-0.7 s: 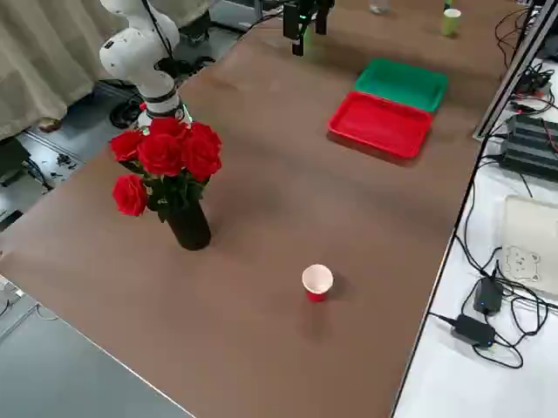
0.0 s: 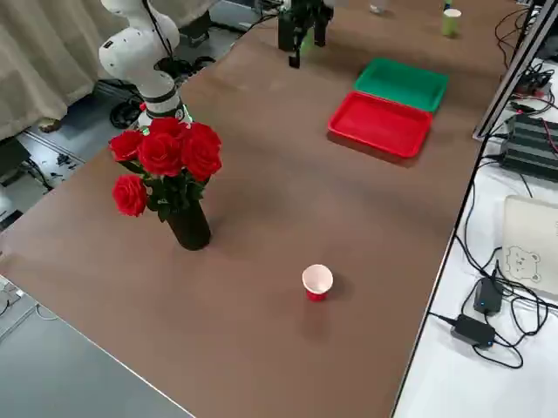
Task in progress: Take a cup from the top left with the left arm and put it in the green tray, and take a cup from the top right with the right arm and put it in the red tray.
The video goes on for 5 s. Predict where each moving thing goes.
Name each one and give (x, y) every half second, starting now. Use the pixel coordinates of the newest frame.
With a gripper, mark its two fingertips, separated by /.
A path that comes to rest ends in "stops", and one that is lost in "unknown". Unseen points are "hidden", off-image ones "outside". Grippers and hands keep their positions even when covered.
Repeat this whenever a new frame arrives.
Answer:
red paper cup: (317, 283) (317, 283) (317, 283) (317, 283) (315, 280) (317, 268) (333, 214) (350, 160) (365, 114) (377, 98) (378, 104)
green paper cup: (451, 22) (451, 22) (451, 22) (451, 22) (450, 21) (450, 21) hidden hidden hidden (405, 70) (406, 70)
robot's left gripper: outside outside (464, 4)/outside (456, 14)/(458, 6) (454, 22)/(454, 17) (455, 19)/(455, 19) outside (437, 9)/(437, 9) (405, 46)/(405, 45) (409, 67)/(409, 67) (410, 73)/(408, 70)
robot's right gripper: (295, 66)/(318, 47) (303, 173)/(327, 152) (307, 239)/(327, 215) (310, 272)/(326, 247) (313, 275)/(325, 255) (319, 268)/(320, 266) (324, 235)/(324, 235) (356, 149)/(356, 149) (375, 105)/(376, 105) (389, 87)/(391, 86) (386, 103)/(388, 102)

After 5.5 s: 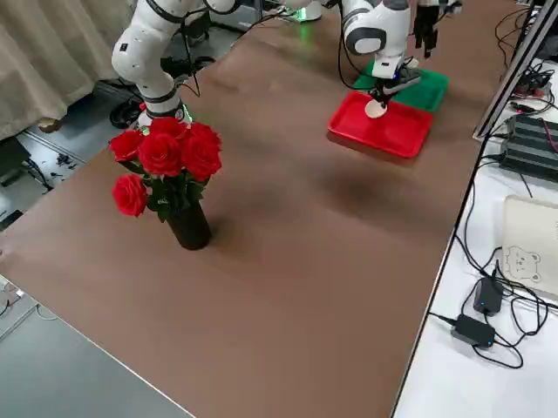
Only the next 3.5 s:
robot's left gripper: (426, 59)/(418, 50) (450, 8)/outside outside outside outside outside stops
robot's right gripper: (384, 107)/(386, 106) (383, 110)/(388, 108) (381, 108)/(397, 101) (387, 107)/(405, 100) (377, 124)/(398, 115) (340, 138)/(361, 124) (318, 99)/(339, 85) (315, 79)/(335, 62)

